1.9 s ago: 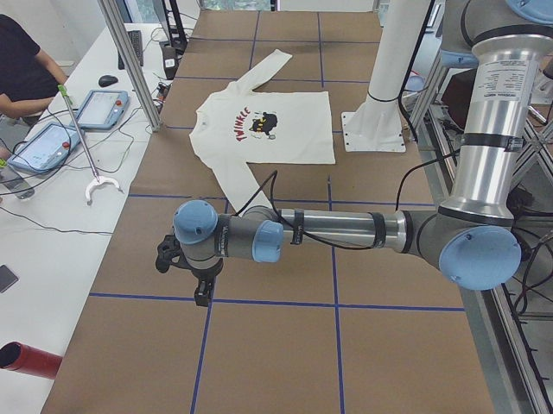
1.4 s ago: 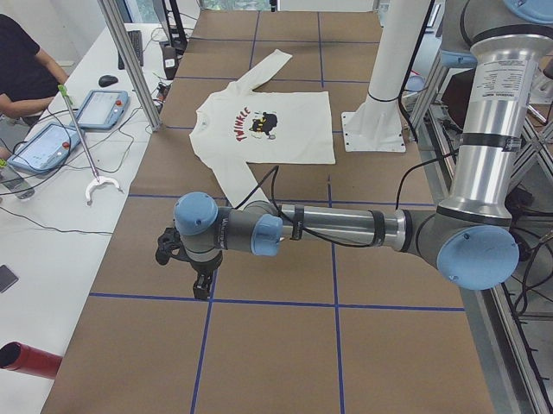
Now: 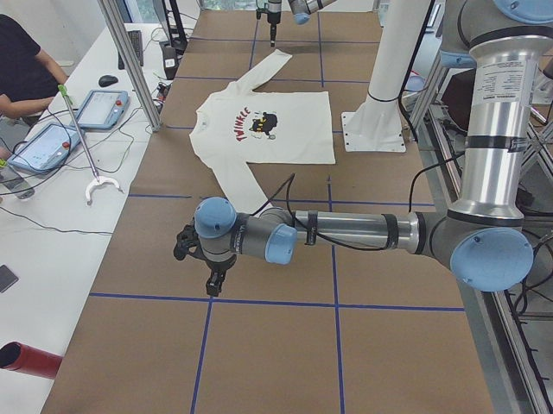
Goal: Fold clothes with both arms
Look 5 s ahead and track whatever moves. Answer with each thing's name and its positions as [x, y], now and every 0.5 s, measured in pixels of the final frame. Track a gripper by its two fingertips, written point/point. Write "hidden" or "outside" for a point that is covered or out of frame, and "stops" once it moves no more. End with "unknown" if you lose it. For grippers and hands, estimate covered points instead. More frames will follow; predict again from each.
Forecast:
robot's left gripper: [218, 289]/[229, 260] [219, 289]/[230, 260] [220, 288]/[230, 259] [220, 288]/[230, 259] [219, 288]/[230, 259] [219, 287]/[230, 258] [219, 287]/[230, 258] [223, 278]/[233, 250] [238, 257]/[243, 230] [263, 248]/[265, 226] [266, 250]/[267, 234]
robot's right gripper: [273, 46]/[273, 41] [276, 53]/[277, 48] [279, 52]/[279, 51] [276, 51]/[276, 51] [261, 59]/[261, 59] [239, 82]/[239, 82] [224, 121]/[224, 121] [232, 143]/[234, 142] [233, 139]/[243, 138] [234, 106]/[244, 107] [239, 88]/[248, 90]

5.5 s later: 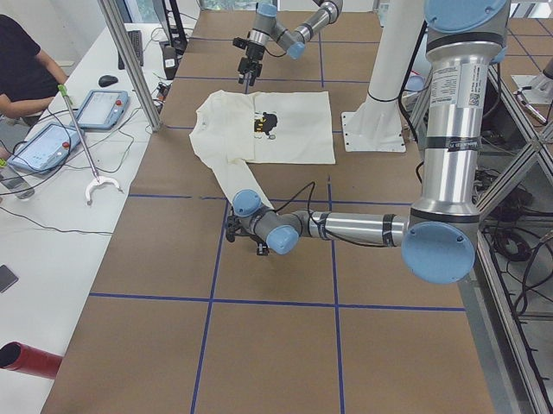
robot's left gripper: [267, 252]/[267, 238] [267, 251]/[267, 242] [267, 225]/[267, 224] [257, 147]/[257, 147] [240, 92]/[240, 91] [243, 80]/[243, 80] [248, 82]/[246, 74] [267, 94]/[263, 75] [280, 109]/[276, 90] [281, 118]/[276, 98] [282, 119]/[276, 99]
robot's right gripper: [241, 85]/[250, 87] [245, 83]/[254, 85] [245, 76]/[254, 78] [244, 53]/[252, 55] [248, 46]/[255, 47] [251, 44]/[257, 44] [251, 44]/[258, 44] [269, 62]/[276, 62] [304, 94]/[310, 90] [324, 98]/[329, 93] [326, 97]/[330, 91]

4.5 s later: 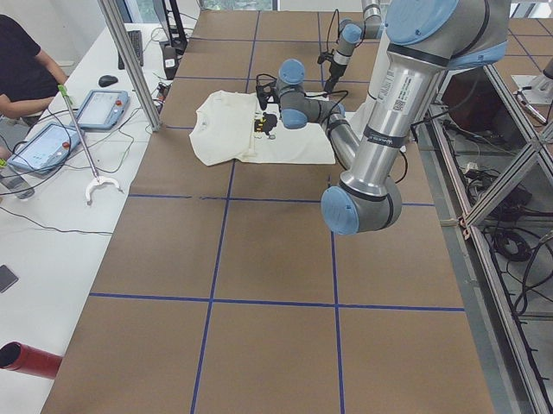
robot's left gripper: [281, 118]/[276, 98] [282, 119]/[276, 99] [282, 120]/[276, 100] [307, 132]/[298, 117] [337, 151]/[328, 141] [338, 161]/[331, 153] [337, 163]/[331, 156] [336, 163]/[332, 158] [334, 162]/[334, 161] [336, 148]/[336, 148] [342, 134]/[342, 134]
robot's right gripper: [324, 98]/[330, 92] [326, 97]/[330, 91] [327, 94]/[328, 94] [328, 93]/[328, 93] [328, 93]/[328, 93] [328, 93]/[328, 93] [327, 93]/[327, 93] [327, 92]/[327, 92] [327, 92]/[327, 92] [329, 88]/[329, 88] [332, 75]/[332, 75]

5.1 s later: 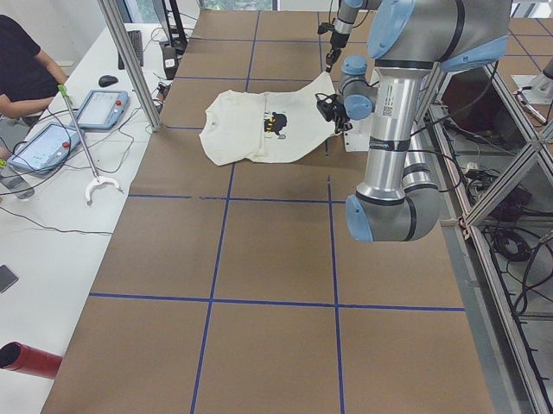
white long-sleeve printed shirt: [266, 124] [256, 125] [247, 126] [243, 126] stops
robot's left gripper: [339, 133]/[339, 133] [292, 133]/[292, 133] [247, 142]/[247, 142] [227, 146]/[227, 146] [218, 157]/[218, 157] [216, 158]/[216, 158] [218, 159]/[216, 152] [229, 155]/[227, 146] stops
robot's right gripper: [329, 74]/[329, 74] [292, 80]/[292, 80] [252, 77]/[252, 77] [235, 81]/[235, 81] [232, 87]/[232, 87] [231, 86]/[231, 86] [233, 86]/[236, 82] [262, 84]/[268, 79] [272, 92]/[279, 87] [271, 93]/[276, 90] [268, 88]/[268, 88]

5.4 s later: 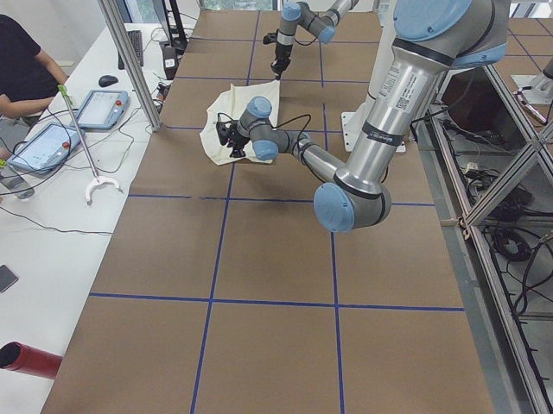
white long-sleeve printed shirt: [241, 122] [270, 116] [299, 109] [312, 106] [311, 107] [310, 108] [300, 112] [284, 120] [270, 124] stops
robot's left gripper: [232, 156]/[229, 147] [236, 149]/[234, 140] [254, 136]/[251, 127] [288, 137]/[282, 127] [301, 142]/[295, 133] [299, 145]/[296, 141] [279, 139]/[279, 139] [233, 132]/[233, 131] [223, 125]/[221, 120] [233, 129]/[229, 121] [234, 130]/[230, 122]
robot's right gripper: [281, 80]/[282, 80] [338, 73]/[338, 73] [361, 76]/[362, 72] [331, 79]/[338, 70] [314, 82]/[322, 74] [309, 85]/[318, 77] [302, 87]/[310, 80] [295, 91]/[304, 85] [292, 98]/[302, 92] [297, 107]/[307, 101] [303, 110]/[314, 104]

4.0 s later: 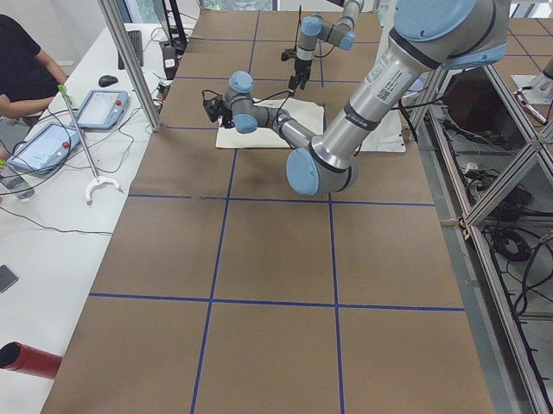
robot's left gripper: [223, 125]/[220, 120] [233, 128]/[229, 121] [234, 130]/[230, 122] [234, 130]/[230, 123] [234, 130]/[230, 122] [235, 128]/[231, 121] [274, 130]/[269, 122] [314, 139]/[307, 131] [326, 144]/[319, 136] [333, 147]/[325, 140] [330, 143]/[330, 143]
robot's right gripper: [292, 98]/[302, 92] [296, 107]/[307, 101] [303, 110]/[314, 104] [308, 112]/[318, 106] [312, 111]/[316, 108] [314, 109]/[314, 109] [315, 104]/[316, 104] stops

